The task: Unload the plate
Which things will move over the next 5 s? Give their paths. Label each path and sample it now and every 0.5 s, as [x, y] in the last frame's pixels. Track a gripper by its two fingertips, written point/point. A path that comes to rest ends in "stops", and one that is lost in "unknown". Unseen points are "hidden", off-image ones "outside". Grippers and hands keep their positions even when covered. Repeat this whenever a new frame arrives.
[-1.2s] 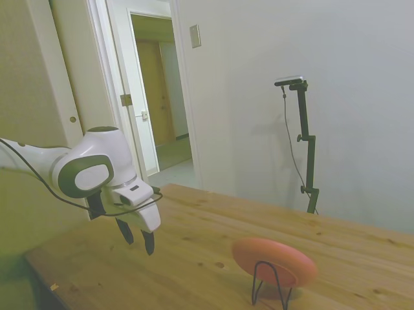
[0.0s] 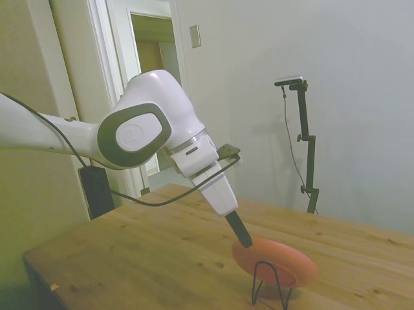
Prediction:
orange plate: [274, 263] [274, 263] [274, 263] [274, 263] [274, 263] [274, 263] [274, 263] [270, 261] [269, 254] [267, 234] [261, 215]
gripper: [246, 243]/[234, 225] [274, 249]/[265, 226] [264, 247]/[259, 224] [278, 261]/[276, 240] [265, 261]/[265, 245] [268, 266]/[268, 252] [265, 260]/[265, 250] [265, 258]/[265, 252] [266, 249]/[266, 249] [270, 213]/[270, 212] [258, 220]/[258, 220]

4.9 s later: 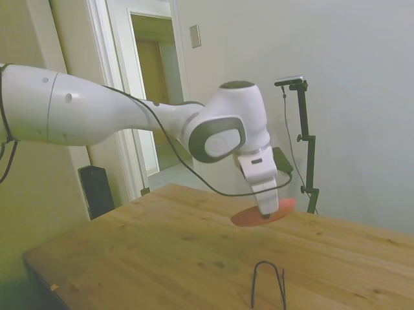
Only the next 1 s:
orange plate: [263, 212] [252, 223] [241, 234]
gripper: [265, 217]/[265, 217] [245, 238]/[245, 238] [246, 247]/[246, 247]

